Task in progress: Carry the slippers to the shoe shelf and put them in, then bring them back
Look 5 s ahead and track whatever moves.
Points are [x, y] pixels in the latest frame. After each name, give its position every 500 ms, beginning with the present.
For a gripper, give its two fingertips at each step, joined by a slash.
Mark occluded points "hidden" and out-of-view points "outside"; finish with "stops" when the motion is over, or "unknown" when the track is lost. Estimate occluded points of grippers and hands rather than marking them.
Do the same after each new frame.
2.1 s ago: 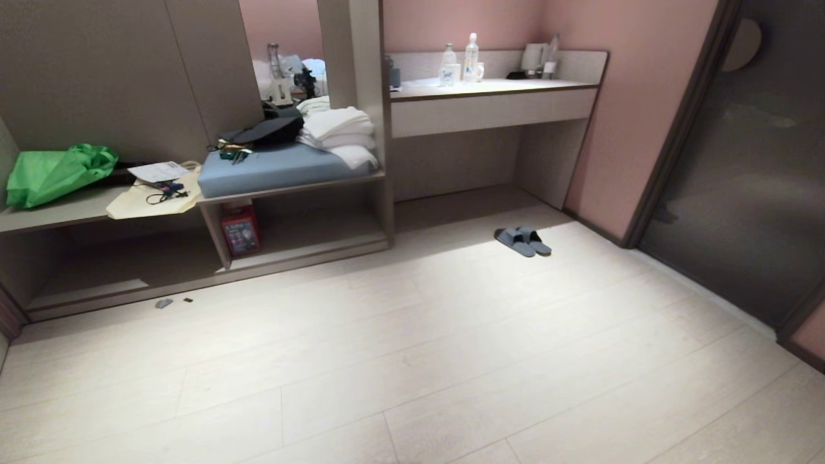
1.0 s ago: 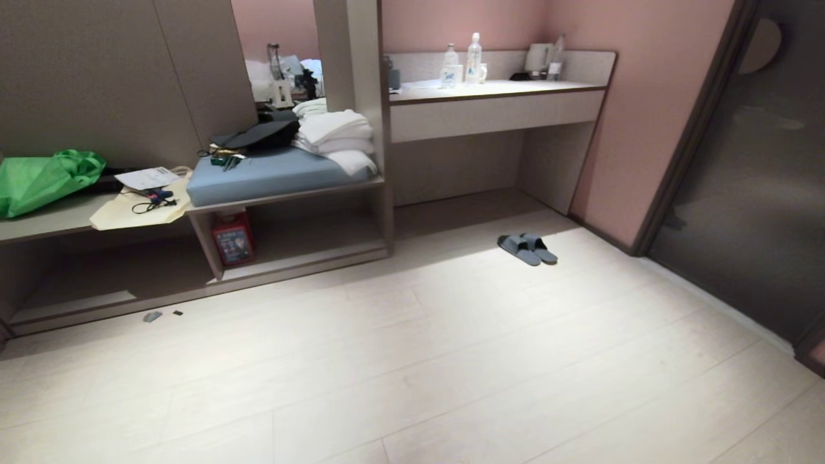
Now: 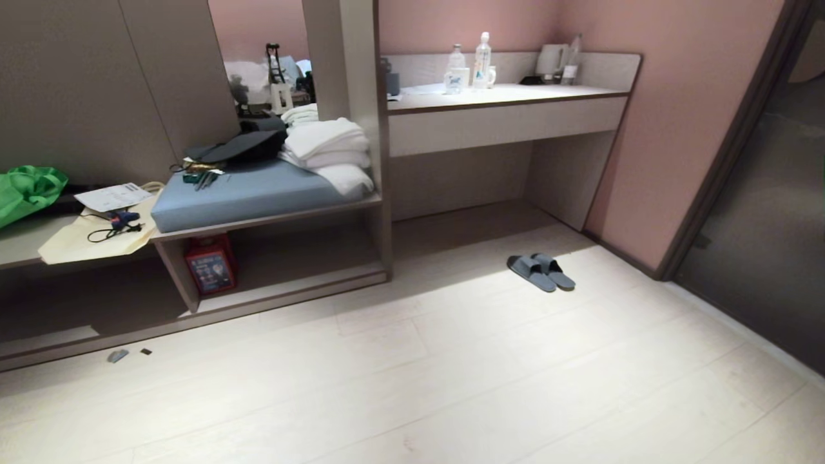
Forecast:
gray slipper: [531, 273] [538, 287] [548, 302] [556, 318] [567, 339] [578, 361] [594, 380] [640, 405] [691, 435] [693, 437] [678, 439]
gray slipper: [553, 271] [561, 285] [571, 300] [582, 317] [594, 335] [607, 357] [623, 376] [675, 404] [733, 438] [735, 440] [719, 442]

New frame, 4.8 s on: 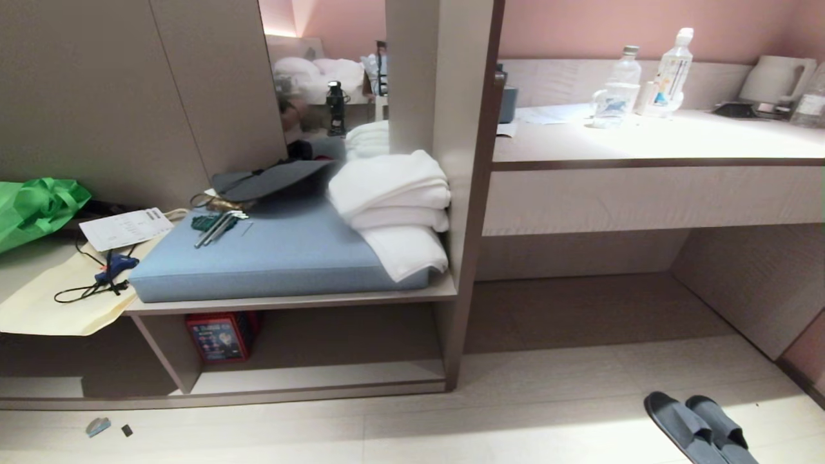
gray slipper: [691, 438] [659, 440] [627, 441] [594, 443] [561, 444] [527, 446] [520, 443] [520, 430] [524, 415] [526, 399] [529, 383]
gray slipper: [731, 441] [701, 443] [671, 446] [638, 448] [604, 450] [570, 451] [562, 449] [563, 436] [566, 422] [569, 407] [574, 391]

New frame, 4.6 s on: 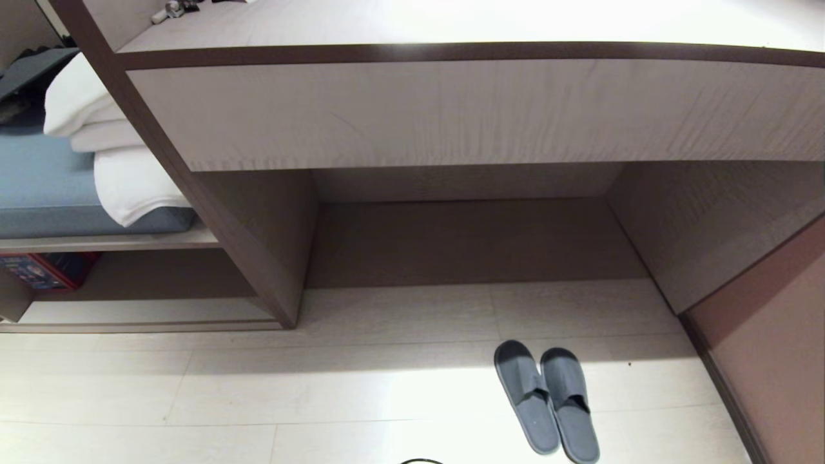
gray slipper: [526, 396] [530, 379] [534, 363] [538, 347] [544, 331] [553, 317] [564, 302] [578, 287] [594, 273] stops
gray slipper: [570, 403] [575, 387] [579, 372] [585, 356] [593, 342] [605, 327] [619, 313] [638, 299] [660, 286] [666, 284] [666, 284]
robot's right gripper: outside outside outside outside outside outside outside outside outside [818, 450]/[821, 450] [684, 366]/[706, 367]

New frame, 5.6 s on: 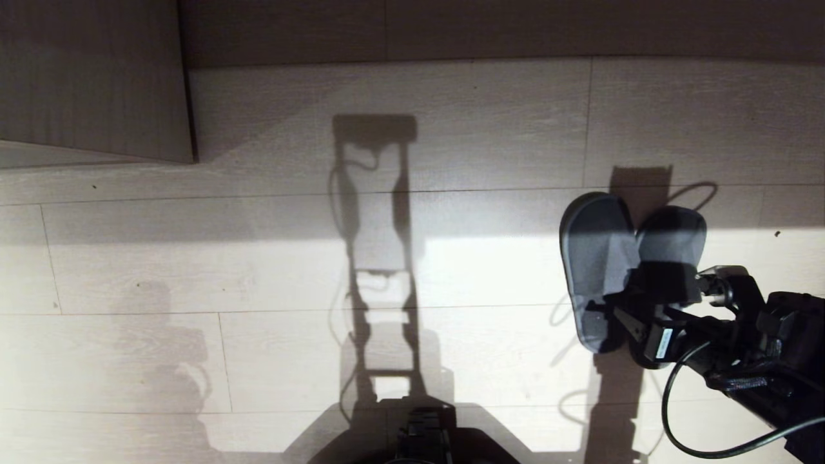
gray slipper: [599, 271] [599, 271] [599, 270] [598, 266] [595, 264] [594, 260] [606, 261] [620, 263] [657, 287] [725, 357] [796, 433]
gray slipper: [666, 284] [666, 284] [666, 283] [665, 278] [663, 273] [656, 270] [665, 270] [678, 271] [713, 297] hidden hidden
robot's right gripper: [622, 312]/[669, 312] [621, 321]/[678, 323] [615, 294]/[673, 299] [608, 279]/[664, 283] [598, 264]/[652, 267] [609, 262]/[641, 263] [624, 271]/[626, 271] [644, 265]/[646, 265] [680, 289]/[683, 289] [742, 347]/[745, 346] [815, 418]/[817, 416]

